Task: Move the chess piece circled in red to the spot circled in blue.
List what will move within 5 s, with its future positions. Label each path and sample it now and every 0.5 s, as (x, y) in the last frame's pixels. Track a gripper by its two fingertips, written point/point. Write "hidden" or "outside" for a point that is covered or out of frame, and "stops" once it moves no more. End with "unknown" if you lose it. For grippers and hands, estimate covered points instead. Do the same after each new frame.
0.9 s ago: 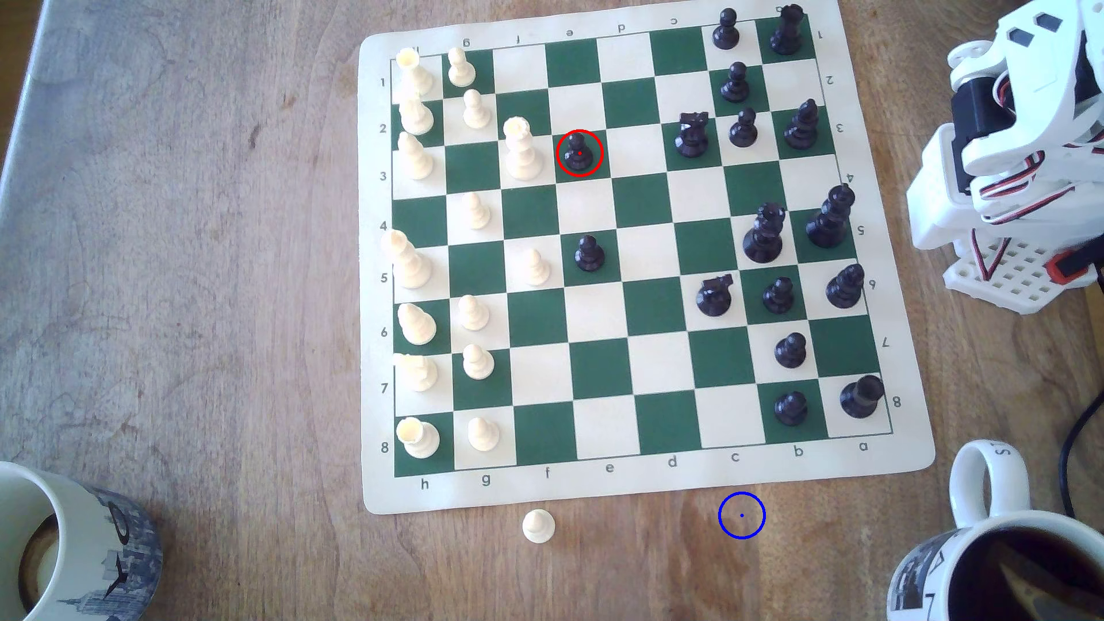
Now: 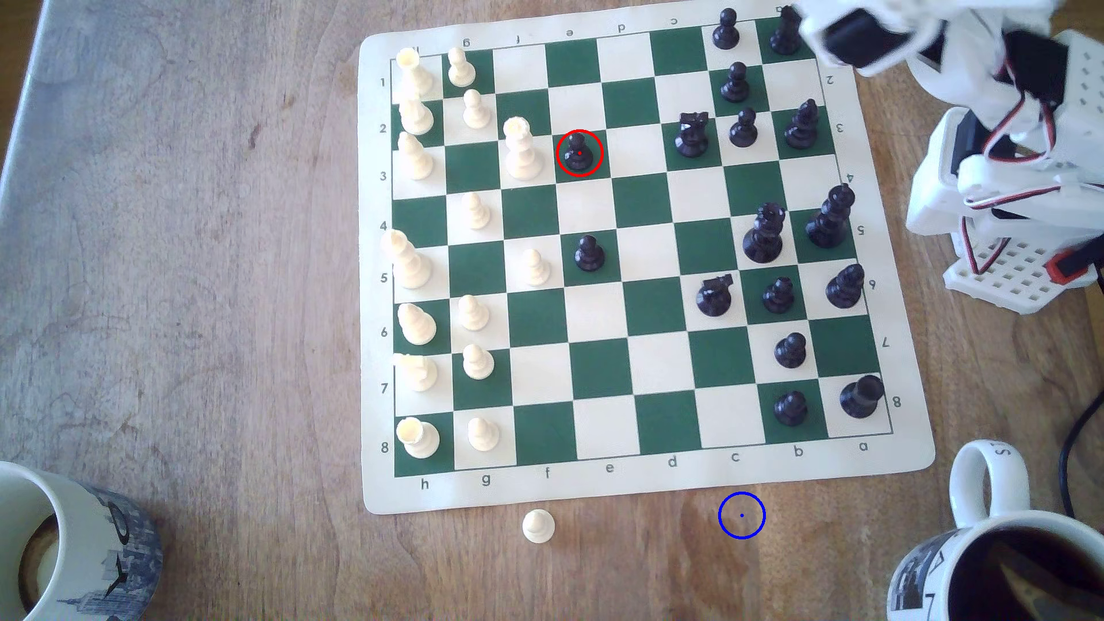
gripper: outside (670, 40)/(670, 39) (604, 70)/(609, 59) (586, 117)/(596, 93) (583, 155)/(591, 132) (591, 166)/(598, 143) (573, 164)/(580, 139) (561, 155)/(568, 132) (557, 162)/(561, 146) (549, 158)/(554, 140) (559, 161)/(564, 142)

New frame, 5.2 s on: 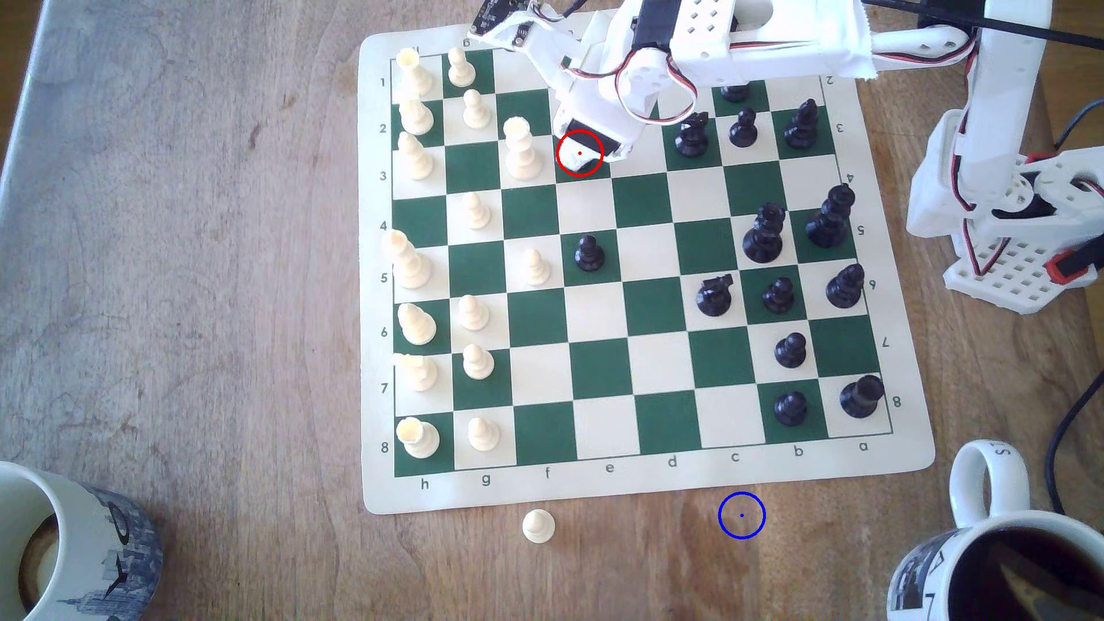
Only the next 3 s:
black pawn: (578, 154) hidden hidden (718, 471) hidden hidden hidden
gripper: (559, 161)/(563, 148) (555, 142)/(557, 134) (639, 258)/(636, 248) (724, 462)/(716, 453) (758, 525)/(749, 518) (761, 527)/(752, 520) (760, 511)/(729, 485)

